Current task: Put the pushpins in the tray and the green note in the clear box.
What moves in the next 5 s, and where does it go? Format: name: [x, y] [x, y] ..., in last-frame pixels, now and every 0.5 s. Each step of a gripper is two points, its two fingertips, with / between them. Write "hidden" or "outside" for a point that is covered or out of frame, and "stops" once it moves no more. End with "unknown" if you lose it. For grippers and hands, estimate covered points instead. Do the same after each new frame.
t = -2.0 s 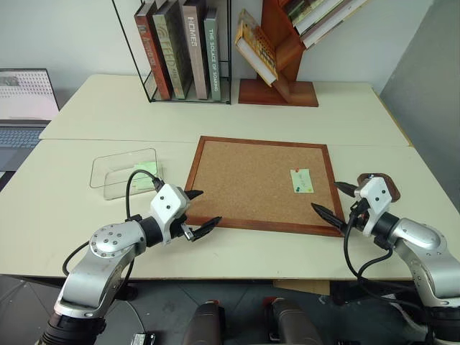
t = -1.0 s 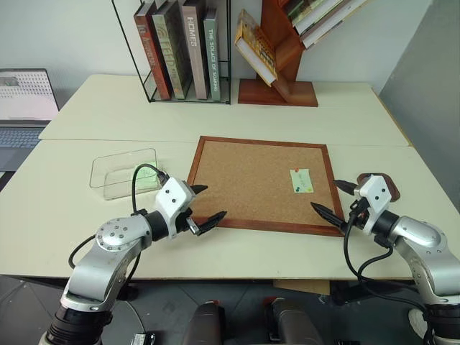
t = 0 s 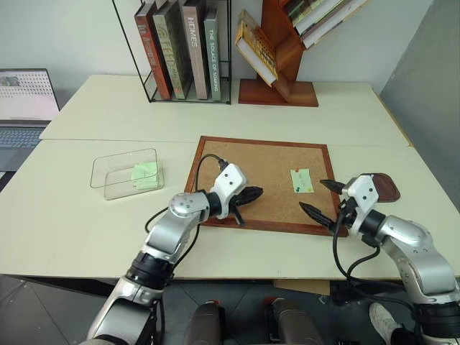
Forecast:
red pushpin: [297, 170] [297, 170] [296, 171] [294, 169] [294, 163] [294, 157] [312, 160] [310, 175] hidden hidden hidden
right gripper: [299, 202]/[320, 181] [288, 184]/[307, 169] [288, 174]/[301, 167] [291, 168]/[297, 166] [292, 162]/[296, 160] [292, 156]/[295, 155] [310, 159]/[314, 157] [307, 175]/[312, 172] [307, 176]/[313, 173] [309, 177]/[314, 173] [349, 173]/[354, 171]

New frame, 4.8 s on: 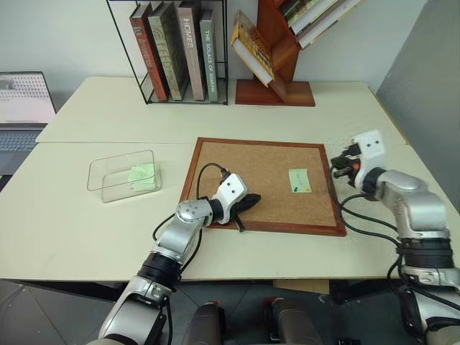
yellow pushpin: [307, 189] [307, 189] [307, 189] [307, 189] [307, 189] [306, 189] [309, 175] hidden hidden hidden [372, 180]
right gripper: [331, 161]/[336, 159] [375, 191]/[379, 189] [374, 190]/[382, 185] [325, 189]/[337, 181] [303, 189]/[313, 182] [302, 189]/[308, 185] [306, 174]/[310, 172] [339, 172]/[342, 170] [369, 181]/[373, 179] [369, 182]/[375, 179] [361, 185]/[379, 177]

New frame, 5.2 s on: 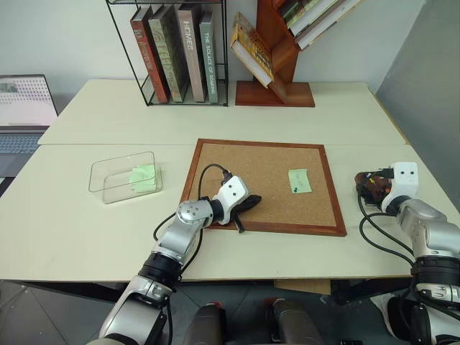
green pushpin: [295, 189] [295, 189] [295, 189] [295, 189] [295, 185] [294, 170] [291, 169] [283, 172] [278, 177] [291, 173] [313, 166]
green note: [299, 180] [299, 180] [299, 180] [299, 180] [299, 176] [297, 159] [294, 155] [284, 156] [278, 158] [276, 161] [275, 163]
left gripper: [261, 196]/[261, 198] [262, 196]/[262, 198] [261, 196]/[261, 198] [261, 196]/[261, 198] [260, 196]/[260, 198] [260, 193]/[261, 195] [261, 176]/[267, 180] [277, 163]/[281, 165] [281, 159]/[284, 161] [278, 161]/[281, 163] [277, 163]/[279, 165]
right gripper: [358, 187]/[380, 177] [336, 167]/[362, 161] [292, 191]/[311, 178] [290, 192]/[300, 185] [292, 186]/[296, 184] [291, 170]/[294, 167] [288, 169]/[290, 167] [280, 172]/[283, 170] [275, 177]/[277, 174] [287, 173]/[290, 170] [309, 165]/[313, 162]

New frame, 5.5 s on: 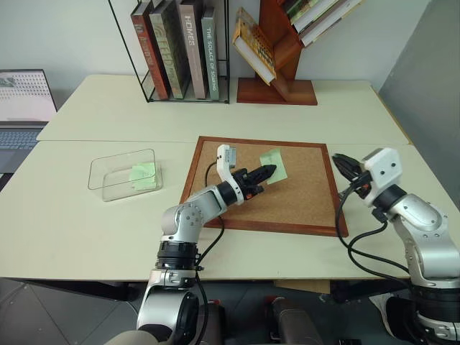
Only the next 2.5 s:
green pushpin: [335, 158] hidden hidden hidden hidden [374, 177]
green note: [273, 166] [271, 166] [269, 166] [251, 160] [198, 165] [144, 171]
left gripper: [275, 165]/[277, 167] [272, 165]/[274, 166] [270, 164]/[273, 166] [250, 157]/[253, 160] [187, 157]/[190, 160] [124, 157]/[127, 161]
right gripper: [332, 157]/[336, 155] [371, 180]/[376, 177] [363, 178]/[376, 170] [337, 161]/[358, 147] [285, 174]/[299, 154] [233, 187]/[240, 160]

